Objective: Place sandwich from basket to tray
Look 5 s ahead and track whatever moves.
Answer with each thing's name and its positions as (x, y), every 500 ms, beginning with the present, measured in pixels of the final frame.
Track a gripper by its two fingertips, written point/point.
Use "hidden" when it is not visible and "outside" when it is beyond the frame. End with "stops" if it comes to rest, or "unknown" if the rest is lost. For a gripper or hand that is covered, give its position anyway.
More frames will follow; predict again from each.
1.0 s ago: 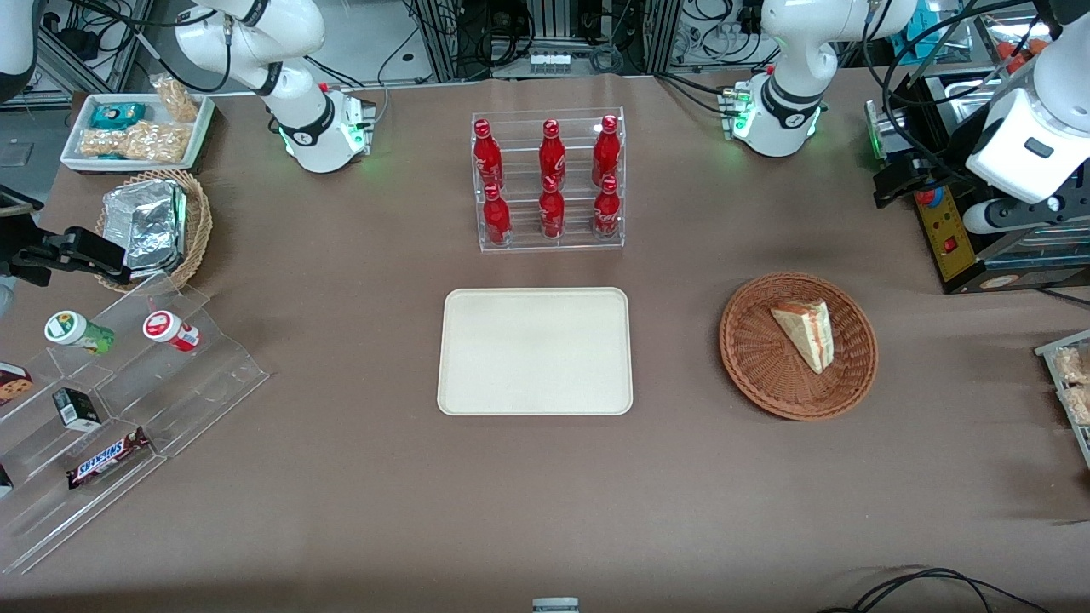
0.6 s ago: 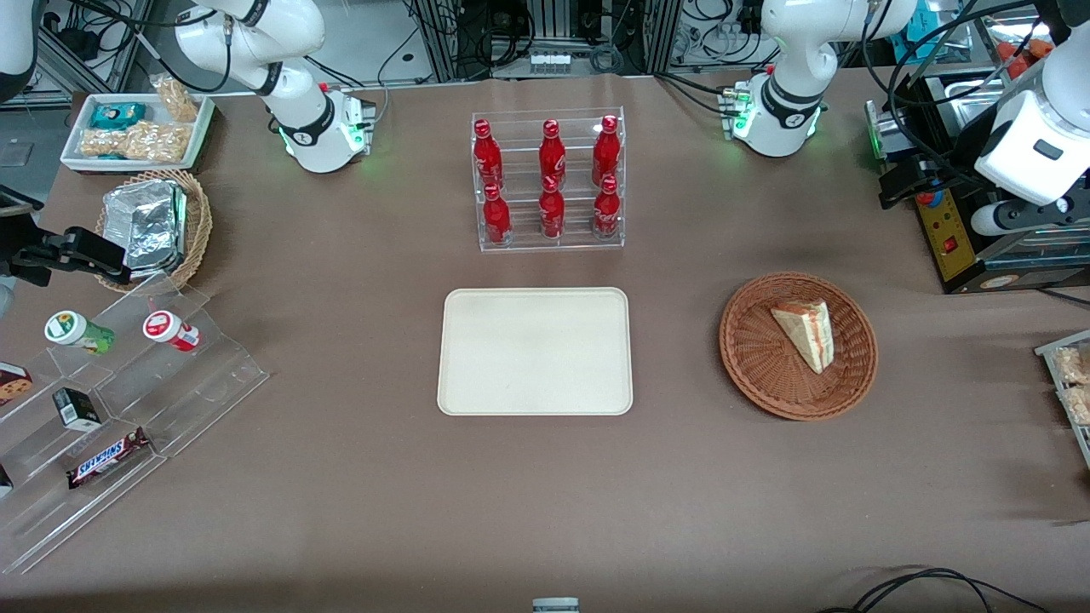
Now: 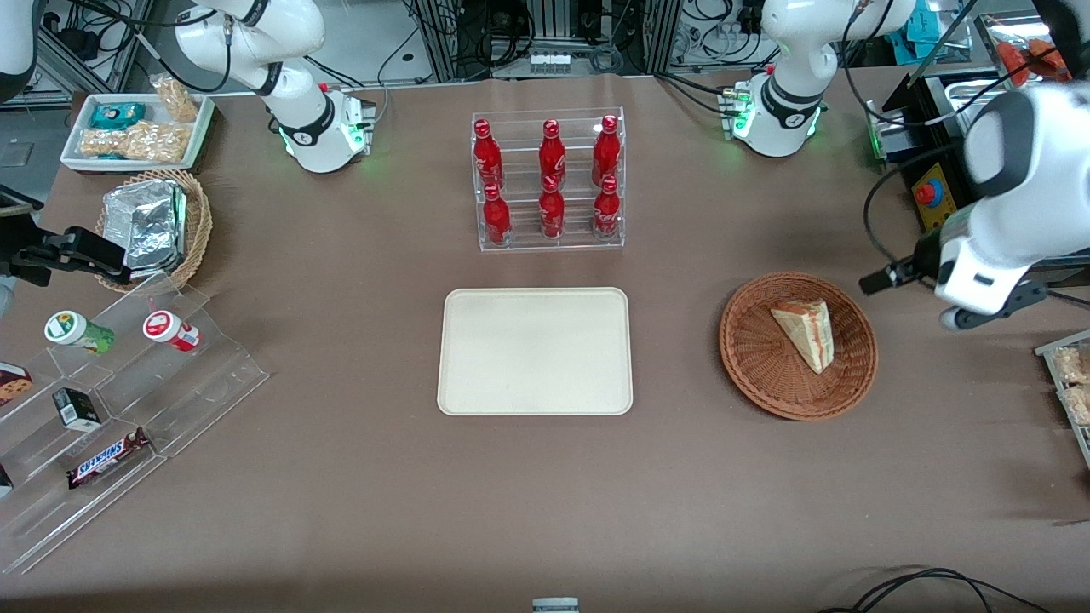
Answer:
triangular sandwich: (806, 332) (806, 332) (806, 332) (806, 332) (806, 333) (806, 339) (706, 335) (608, 334) (552, 346) (538, 357) (536, 358)
gripper: (866, 283)/(916, 264) (836, 317)/(872, 289) (821, 323)/(856, 296) (806, 328)/(841, 302) (799, 323)/(824, 305) (814, 324)/(823, 318) (701, 301)/(709, 300) (590, 281)/(599, 282) (553, 325)/(562, 325) (528, 340)/(557, 337) (568, 349)/(620, 334)

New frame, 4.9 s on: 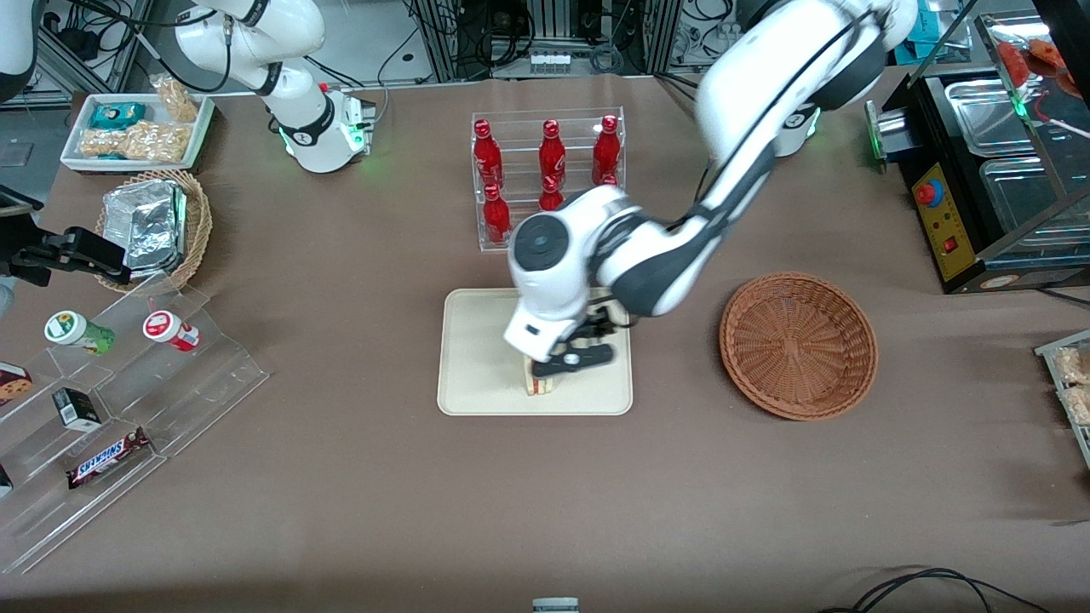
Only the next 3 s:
gripper: (548, 353)/(597, 341) (710, 303)/(772, 285) (886, 251)/(954, 229) (909, 205)/(981, 196) (862, 200)/(938, 197) (865, 206)/(938, 203) (874, 204)/(948, 201)

